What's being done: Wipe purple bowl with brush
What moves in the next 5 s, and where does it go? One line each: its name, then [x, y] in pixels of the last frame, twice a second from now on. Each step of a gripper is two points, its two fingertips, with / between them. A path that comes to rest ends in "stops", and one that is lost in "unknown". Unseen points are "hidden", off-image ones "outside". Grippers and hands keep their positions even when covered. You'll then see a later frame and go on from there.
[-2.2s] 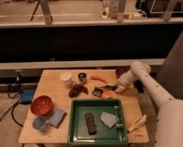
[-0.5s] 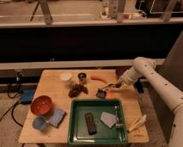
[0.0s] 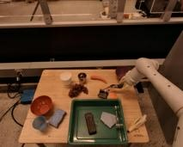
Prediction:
black brush: [109, 90] [111, 90] [111, 90] [112, 88] [112, 87] [113, 84] [119, 79] [121, 78] [122, 77] [126, 72] [129, 69]
orange peach: [113, 96] [114, 96] [115, 96] [115, 96] [116, 96] stops
robot's right gripper: [120, 87]/[120, 86] [122, 89]/[122, 88] [122, 87]/[122, 86] [124, 84]/[123, 83] [122, 83]/[122, 82] [123, 81]/[123, 80] [130, 76]/[130, 75] [132, 76]/[132, 75] [133, 74]/[133, 73] [136, 71]/[136, 70] [139, 68]/[139, 67]

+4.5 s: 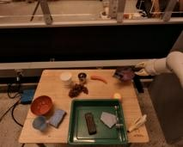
black brush: [126, 72] [129, 69] [132, 70] [134, 71] [134, 72] [131, 72] [128, 73] [129, 75] [131, 74] [126, 74] [120, 74]
purple bowl: [125, 74] [125, 74] [125, 74] [125, 74] [124, 74] [123, 75] [122, 75] [122, 76] [122, 77] [119, 77] [115, 77]
robot's right gripper: [136, 71]/[136, 70] [139, 68]/[139, 67] [142, 68]/[142, 67] [143, 70]/[143, 69] [143, 69]/[143, 68] [138, 67]/[138, 66] [136, 72]/[136, 71] [138, 73]/[138, 72] [140, 71]/[140, 69] [133, 68]/[133, 67] [128, 74]/[128, 73]

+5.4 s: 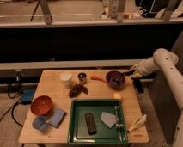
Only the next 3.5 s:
black brush: [122, 77] [124, 75] [120, 73] [116, 73] [118, 72] [119, 72] [119, 72] [117, 73]
robot's right gripper: [130, 75]/[130, 74] [132, 71]/[132, 70] [129, 68]/[129, 67] [124, 70]/[124, 69] [126, 73]/[126, 71] [131, 69]/[131, 68] [126, 66]/[126, 65] [122, 69]/[122, 68]

